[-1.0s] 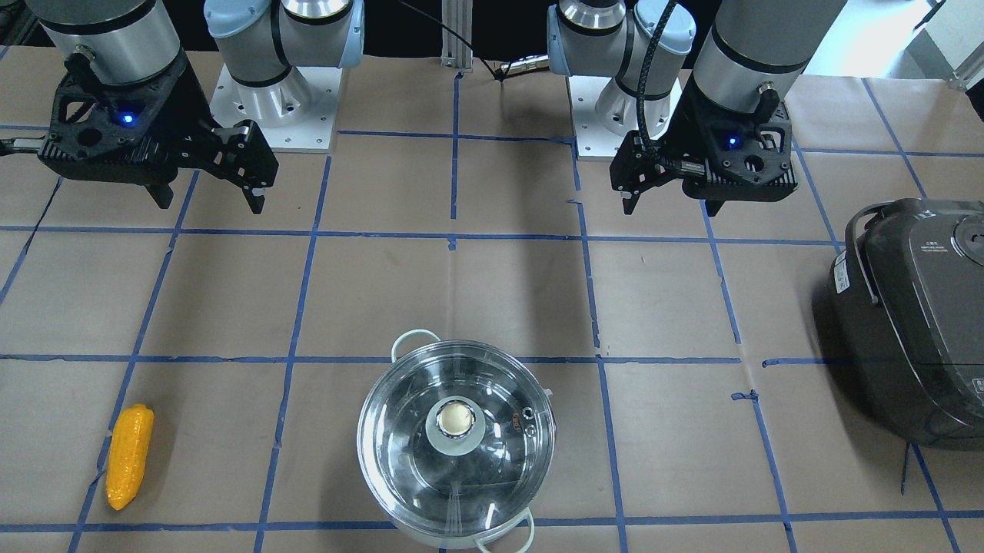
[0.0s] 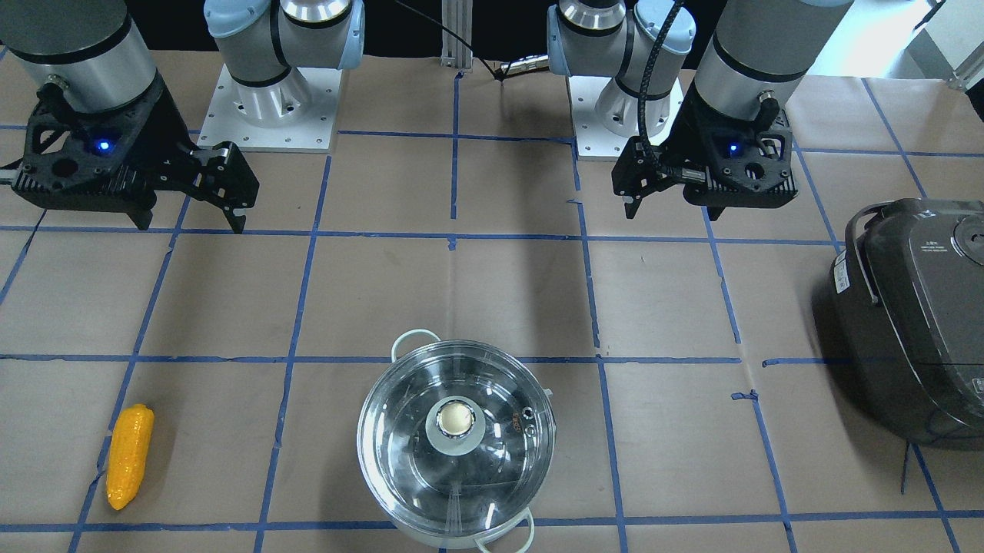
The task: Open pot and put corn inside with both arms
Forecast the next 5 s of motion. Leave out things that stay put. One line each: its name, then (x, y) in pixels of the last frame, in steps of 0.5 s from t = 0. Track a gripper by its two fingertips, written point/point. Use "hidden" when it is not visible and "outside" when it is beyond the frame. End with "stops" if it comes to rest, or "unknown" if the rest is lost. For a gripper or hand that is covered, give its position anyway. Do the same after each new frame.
yellow corn cob: (129, 455) (129, 455) (129, 455) (128, 454) (113, 438) (97, 421) (137, 423) (262, 452) (384, 479) (408, 476) (433, 473)
glass pot lid: (455, 436) (455, 436) (455, 436) (455, 436) (455, 436) (455, 436) (485, 432) (560, 422) (634, 412) (658, 425) (682, 438)
robot's left gripper: (705, 217)/(630, 215) (671, 283)/(595, 284) (550, 415)/(471, 418) (504, 430)/(428, 437) (492, 425)/(422, 433) (475, 423)/(430, 430) (474, 410)/(435, 416) (524, 369)/(482, 373) (661, 392)/(620, 396) (745, 416)/(708, 418) (748, 436)/(715, 437)
robot's right gripper: (240, 229)/(154, 226) (204, 299)/(126, 297) (179, 409)/(110, 404) (160, 455)/(97, 455) (158, 453)/(113, 453) (132, 437)/(102, 437) (143, 413)/(109, 413) (242, 424)/(207, 424) (406, 453)/(373, 451) (464, 449)/(435, 448) (469, 444)/(440, 446)

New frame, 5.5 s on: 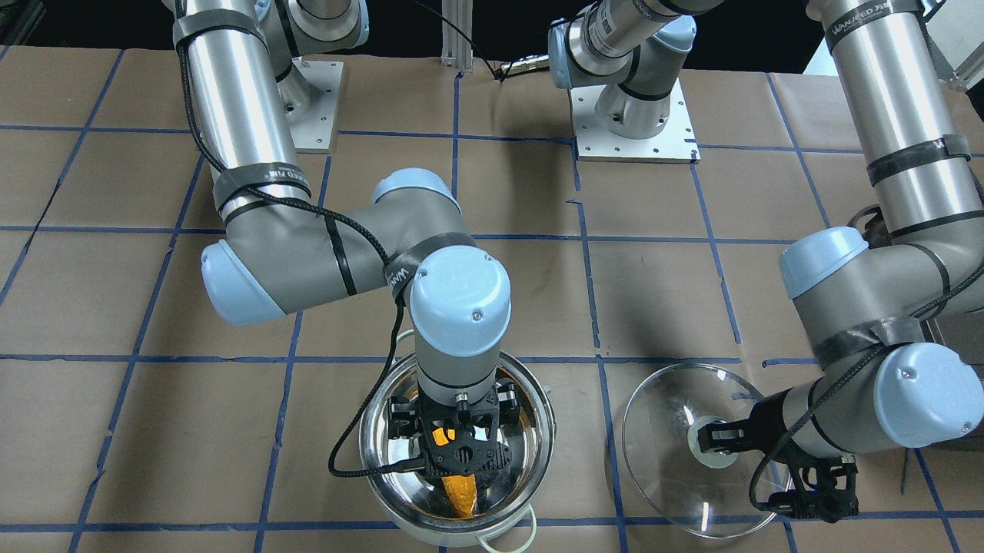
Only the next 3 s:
robot's left gripper: (734, 443)/(702, 445) (737, 444)/(700, 446) (787, 398)/(721, 402) (779, 293)/(705, 296) (729, 255)/(650, 250) (735, 261)/(656, 260) (738, 261)/(659, 264)
robot's right gripper: (481, 427)/(420, 434) (425, 322)/(346, 324) (319, 253)/(233, 249) (292, 222)/(213, 217) (290, 220)/(208, 216) stops

